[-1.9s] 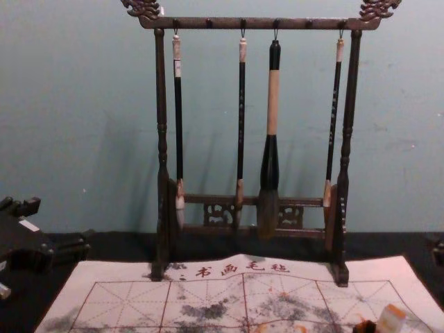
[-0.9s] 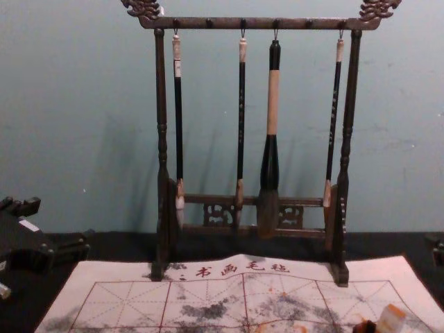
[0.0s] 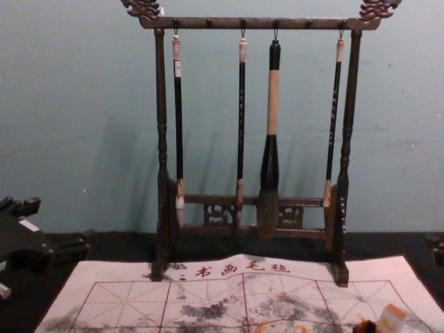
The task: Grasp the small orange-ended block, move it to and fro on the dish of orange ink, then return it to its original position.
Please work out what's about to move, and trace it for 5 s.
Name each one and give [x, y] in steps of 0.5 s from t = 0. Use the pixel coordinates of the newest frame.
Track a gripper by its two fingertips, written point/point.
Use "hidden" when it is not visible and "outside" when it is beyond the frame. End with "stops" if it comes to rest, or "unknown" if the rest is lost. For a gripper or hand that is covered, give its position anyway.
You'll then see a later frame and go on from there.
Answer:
robot's right gripper: [431, 239]/outside [436, 235]/outside outside outside [422, 275]/outside [407, 302]/outside [392, 327]/[430, 297] [385, 329]/[423, 300] [384, 326]/[421, 299] [384, 326]/[421, 302] [384, 328]/[420, 306]

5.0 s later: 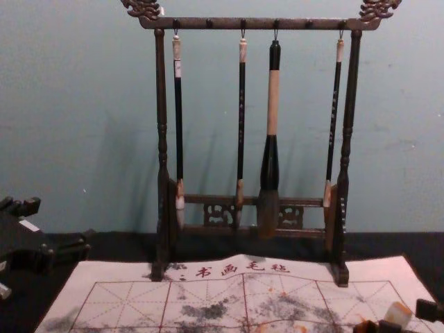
small orange-ended block: [390, 328] [390, 328] [390, 328] [389, 329] [388, 330] [387, 330] [387, 329] [388, 315] [385, 295] [380, 274] [333, 289]
robot's right gripper: [384, 328]/[420, 306] [383, 328]/[419, 306] [384, 328]/[420, 306] [390, 322]/[412, 309] [402, 318]/[408, 315] [404, 318]/[408, 316] [402, 319]/[406, 316] [408, 300]/[412, 297] [412, 273]/[415, 271] [403, 253]/[407, 251] [353, 267]/[356, 264]

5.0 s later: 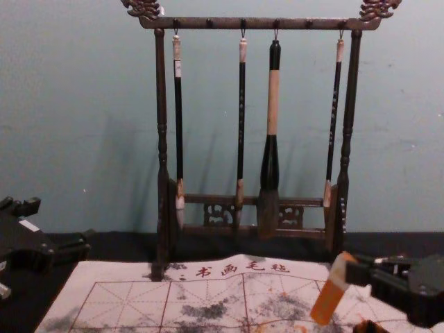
small orange-ended block: [333, 289] [296, 309] [282, 321] [266, 329] [264, 331] [262, 331] [254, 332] [249, 329] [257, 324] [267, 327] [272, 329]
robot's right gripper: [353, 267]/[356, 264] [316, 283]/[319, 280] [295, 299]/[298, 295] [278, 311]/[281, 307] [276, 315]/[279, 311] [276, 314]/[279, 310] [264, 316]/[267, 312] [259, 311]/[262, 307] [269, 302]/[272, 298] [283, 305]/[286, 301] [285, 312]/[288, 308]

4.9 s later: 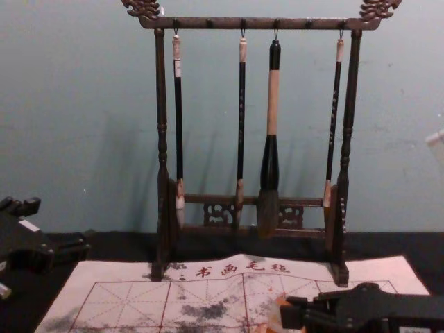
small orange-ended block: [275, 329] [263, 329] [250, 329] [243, 327] [255, 321] [272, 323] [277, 328] [260, 332] [250, 330] [259, 323] [273, 323]
robot's right gripper: [287, 311]/[290, 307] [272, 315]/[275, 311] [255, 316]/[258, 312] [253, 309]/[256, 305] [266, 298]/[269, 295] [285, 300]/[288, 297] [293, 311]/[296, 308] [273, 320]/[276, 316] [260, 314]/[263, 310] [271, 302]/[274, 299] [284, 303]/[287, 299]

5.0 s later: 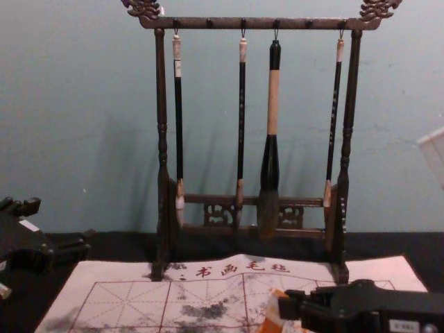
small orange-ended block: [273, 323] [278, 330] [257, 332] [253, 328] [264, 326] [272, 326] [259, 328] [258, 323] [265, 319] [285, 309] [319, 298]
robot's right gripper: [284, 303]/[287, 299] [291, 313]/[294, 309] [270, 319]/[273, 315] [264, 313]/[267, 309] [277, 302]/[280, 299] [287, 309]/[291, 305] [270, 309]/[274, 306] [270, 302]/[273, 299] [276, 297]/[280, 294] [298, 283]/[302, 280] [334, 272]/[337, 269]

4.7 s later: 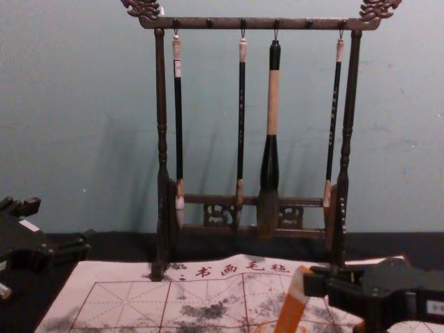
small orange-ended block: [293, 305] [336, 293] [369, 287] [385, 298] [387, 317] [383, 328] [380, 331] [379, 332] [380, 332] [382, 331] [384, 331]
robot's right gripper: [310, 279]/[313, 276] [353, 269]/[357, 265] [391, 263]/[395, 260] [407, 274]/[411, 272] [402, 296]/[406, 293] [398, 314]/[402, 311] [395, 320]/[398, 317] [394, 321]/[397, 318] [394, 321]/[398, 318] [382, 327]/[401, 312] outside/[409, 307]

